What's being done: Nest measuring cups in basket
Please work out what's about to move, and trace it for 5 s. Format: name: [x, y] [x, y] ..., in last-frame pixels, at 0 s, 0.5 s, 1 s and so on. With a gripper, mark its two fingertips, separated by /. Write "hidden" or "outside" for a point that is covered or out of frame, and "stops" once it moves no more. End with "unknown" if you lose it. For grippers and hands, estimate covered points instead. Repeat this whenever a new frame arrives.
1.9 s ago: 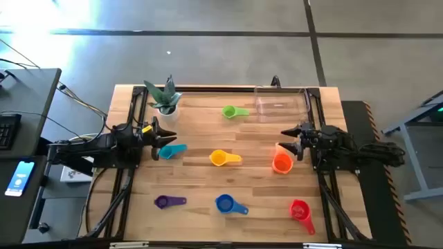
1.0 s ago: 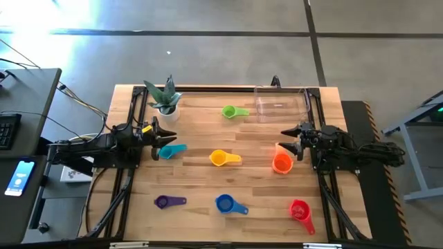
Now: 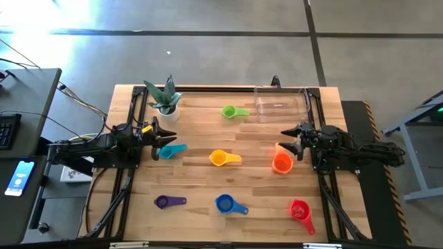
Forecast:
robot's left gripper: [177, 135]/[177, 138] [177, 135]/[177, 138] [177, 135]/[177, 138] [177, 135]/[177, 138] [177, 135]/[177, 138] [177, 135]/[177, 137] [172, 128]/[172, 131] [179, 126]/[179, 130] [188, 126]/[189, 129] [194, 127]/[195, 130] [198, 131]/[199, 134]

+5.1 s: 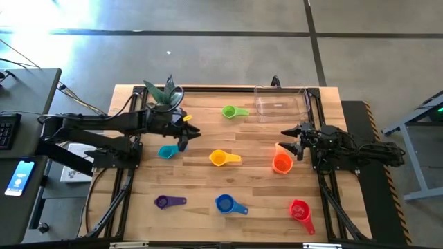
yellow measuring cup: [225, 158] [225, 158] [225, 158] [225, 158] [225, 158] [225, 158] [225, 158] [224, 158] [222, 158] [219, 158] [214, 161]
robot's left gripper: [200, 131]/[201, 135] [212, 135]/[212, 140] [217, 146]/[216, 152] [222, 150]/[221, 156] [220, 156]/[219, 161] [215, 162]/[214, 166] [215, 160]/[214, 165] [214, 161]/[213, 166] [214, 163]/[213, 166] [211, 167]/[211, 167] [207, 168]/[207, 168]
robot's right gripper: [279, 144]/[281, 133] [279, 144]/[281, 133] [279, 138]/[281, 129] [282, 131]/[282, 123] stops

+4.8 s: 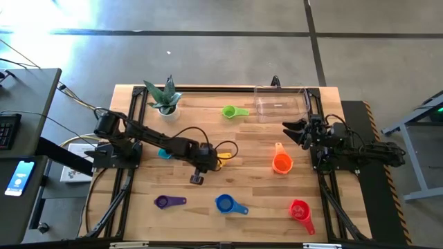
yellow measuring cup: [217, 160] [209, 163] stops
robot's left gripper: [208, 169]/[208, 170] [202, 169]/[202, 170] [203, 169]/[202, 170] [201, 169]/[201, 170] [200, 174]/[200, 175] [201, 172]/[201, 173] [199, 171]/[199, 176] [201, 167]/[199, 173] [202, 156]/[201, 163] [205, 141]/[205, 148] [198, 138]/[198, 145]
robot's right gripper: [283, 130]/[282, 124] [283, 131]/[282, 125] [282, 131]/[281, 125] [282, 130]/[282, 124] [282, 130]/[281, 125] [282, 130]/[281, 124] [282, 130]/[281, 125] [284, 130]/[282, 124] [289, 128]/[284, 122] [287, 123]/[286, 115] [275, 141]/[281, 136]

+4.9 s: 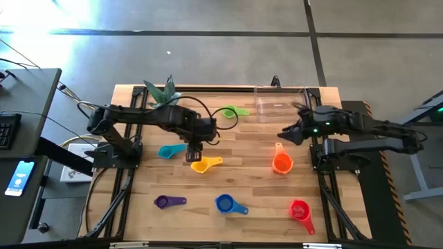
orange measuring cup: [282, 159] [282, 159] [282, 159] [282, 159] [282, 159] [279, 158] [265, 150] [256, 149] [256, 151] stops
robot's left gripper: [200, 139]/[200, 146] [192, 136]/[193, 143] [190, 136]/[192, 142] [193, 135]/[194, 142] stops
robot's right gripper: [277, 136]/[282, 131] [272, 157]/[281, 153] [270, 166]/[282, 163] [268, 168]/[281, 165] [273, 168]/[276, 167] [271, 164]/[271, 164] [262, 157]/[262, 157] [261, 160]/[261, 160] [262, 163]/[262, 163] [261, 164]/[261, 162] [258, 165]/[258, 160]

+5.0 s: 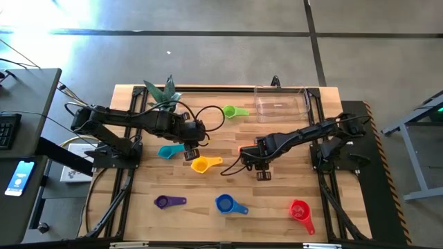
red measuring cup: [302, 216] [302, 216] [302, 216] [302, 216] [302, 216] [302, 216] [302, 216] [297, 214] [285, 209] [278, 204] [273, 198]
robot's left gripper: [196, 135]/[197, 141] [196, 135]/[197, 141] [196, 135]/[197, 141] [196, 135]/[197, 141] [200, 135]/[201, 141] [200, 135]/[202, 141] [206, 134]/[208, 140] [210, 132]/[213, 137] [213, 130]/[216, 135] [214, 130]/[217, 135] [215, 134]/[217, 140]
robot's right gripper: [258, 165]/[258, 160] [262, 170]/[265, 166] [277, 187]/[281, 183] [297, 196]/[302, 194] [307, 198]/[312, 196] [304, 203]/[310, 199] [302, 205]/[308, 202] [305, 207]/[306, 206] [295, 206]/[296, 206] [278, 187]/[278, 187] [273, 183]/[273, 183]

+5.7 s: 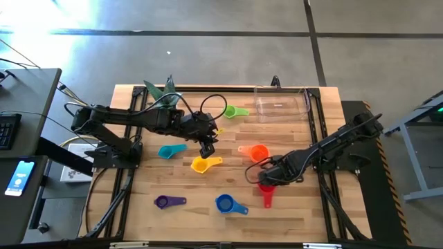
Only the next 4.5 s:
robot's left gripper: [215, 134]/[217, 140] [215, 134]/[217, 140] [215, 134]/[217, 140] [215, 135]/[218, 140] [220, 141]/[222, 146] [235, 148]/[237, 152] [242, 152]/[245, 156] [252, 155]/[255, 159] [257, 166]/[260, 170] [256, 171]/[259, 175]
robot's right gripper: [275, 183]/[276, 183] [276, 183]/[277, 183] [273, 184]/[277, 183] [272, 186]/[276, 186] [270, 170]/[275, 169] [272, 142]/[277, 140] [271, 116]/[275, 113] [271, 108]/[276, 104] stops

